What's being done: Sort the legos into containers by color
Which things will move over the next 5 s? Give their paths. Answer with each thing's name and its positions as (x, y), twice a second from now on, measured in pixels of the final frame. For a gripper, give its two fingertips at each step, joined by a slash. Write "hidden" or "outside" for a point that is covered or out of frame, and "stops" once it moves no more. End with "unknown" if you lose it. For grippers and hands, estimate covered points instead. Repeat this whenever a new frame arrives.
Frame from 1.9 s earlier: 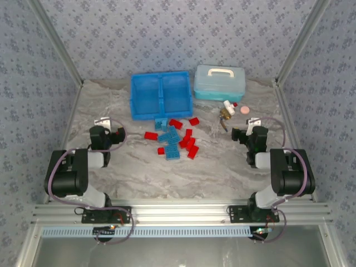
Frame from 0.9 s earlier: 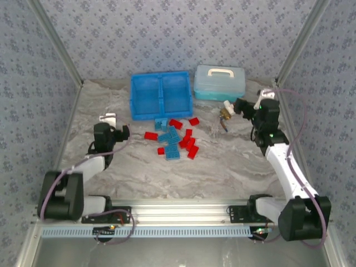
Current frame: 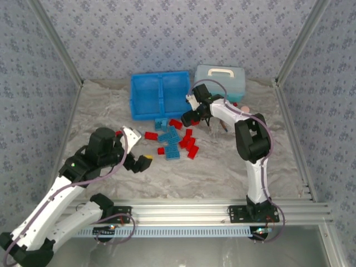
red lego brick: (194, 121) hidden hidden hidden hidden (177, 97) hidden (173, 111) stops
small red lego brick: (189, 132) (193, 133) (197, 133) (204, 135) (210, 136) (210, 136) (210, 136) (210, 136) hidden hidden hidden
robot's left gripper: (137, 142)/(151, 157) (140, 147)/(152, 163) (139, 148)/(152, 164) (139, 148)/(152, 164) (139, 148)/(152, 164) (137, 147)/(151, 162) (135, 146)/(150, 161) (135, 146)/(150, 160) (141, 147)/(153, 163) stops
robot's right gripper: (186, 122)/(201, 115) (188, 122)/(200, 116) (184, 122)/(197, 116) (187, 127)/(198, 123) (189, 127)/(196, 124) (175, 102)/(183, 98) (170, 105)/(180, 102) (177, 108)/(188, 105) (205, 134)/(220, 134) (207, 136)/(216, 137) (203, 132)/(209, 132)

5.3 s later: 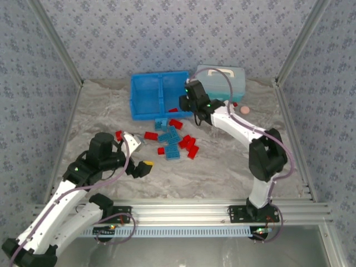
long red lego brick: (193, 152) (193, 152) hidden hidden hidden hidden hidden hidden (184, 104) hidden hidden
robot's right gripper: (183, 101)/(190, 101) (170, 102)/(178, 101) (179, 109)/(189, 107) (188, 149)/(203, 148) (189, 153)/(199, 153) (197, 146)/(203, 146) (175, 104)/(181, 104) (173, 105)/(179, 104) (175, 105)/(185, 104) (186, 141)/(198, 142) (187, 143)/(193, 144)

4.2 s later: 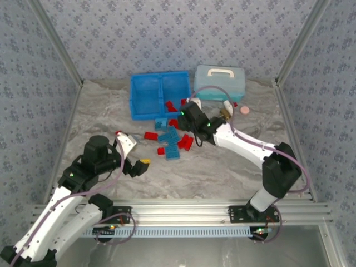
long red lego brick: (189, 144) hidden hidden hidden hidden hidden (174, 101) stops
robot's right gripper: (183, 119)/(194, 119) (186, 141)/(196, 142) (188, 143)/(193, 144) (181, 119)/(185, 119) (172, 96)/(175, 96) (169, 92)/(173, 92) (169, 92)/(175, 92) (180, 106)/(187, 106) (181, 131)/(189, 131) (182, 134)/(187, 135) (180, 109)/(184, 109)

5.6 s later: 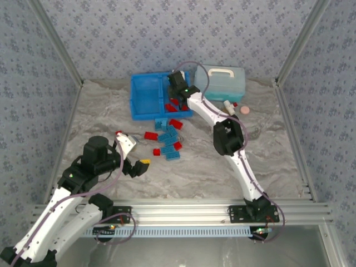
small red lego brick: (177, 146) (177, 146) (177, 146) hidden hidden (186, 143) hidden hidden hidden (177, 102) (177, 102)
robot's left gripper: (136, 145)/(149, 160) (136, 145)/(150, 160) (160, 133)/(174, 147) (178, 144)/(185, 149) (175, 145)/(183, 151) (174, 148)/(181, 154) (177, 145)/(188, 153) (183, 145)/(189, 149) (182, 132)/(185, 134) (173, 90)/(177, 91) (172, 95)/(180, 96)
robot's right gripper: (173, 90)/(177, 90) (171, 90)/(178, 90) (197, 97)/(208, 97) (211, 122)/(227, 122) (212, 124)/(228, 124) stops

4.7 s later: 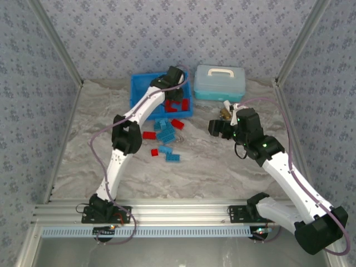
long red lego brick: (177, 124) (177, 124) (177, 124) (177, 124) (177, 124) hidden hidden hidden (174, 105) stops
robot's left gripper: (173, 96)/(179, 96) (174, 94)/(182, 96) (162, 124)/(178, 128) (115, 140)/(137, 146) (112, 146)/(134, 151) (112, 145)/(134, 150) (115, 145)/(136, 148) (118, 150)/(140, 152) (134, 156)/(149, 158) (147, 156)/(159, 157) (151, 152)/(158, 153)
robot's right gripper: (212, 123)/(230, 124) (211, 124)/(229, 125) (201, 129)/(218, 127) (179, 125)/(189, 120) (175, 127)/(182, 123) (177, 128)/(181, 126) (172, 94)/(178, 93) (172, 99)/(179, 98) (176, 92)/(185, 90) (194, 115)/(207, 114) (195, 116)/(209, 114)

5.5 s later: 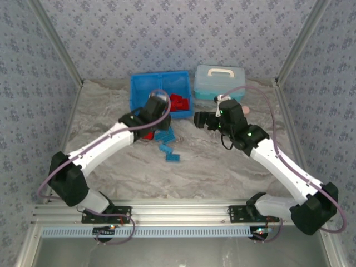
long red lego brick: (147, 135) (147, 135) (147, 135) hidden hidden hidden (147, 136) (146, 136) hidden (174, 104) (173, 104)
robot's left gripper: (160, 119)/(166, 119) (176, 92)/(181, 93) (174, 95)/(183, 97) (142, 113)/(155, 115) (134, 135)/(151, 138) (137, 133)/(153, 136) (139, 133)/(154, 136) (143, 135)/(152, 136) (169, 87)/(179, 89) (172, 92)/(184, 95) (150, 92)/(166, 95)
robot's right gripper: (198, 115)/(218, 115) (203, 120)/(223, 121) (204, 121)/(224, 122) (204, 121)/(224, 122) (201, 123)/(220, 123) (200, 122)/(219, 122) (199, 121)/(219, 121) (199, 121)/(219, 121) (200, 120)/(220, 121) stops

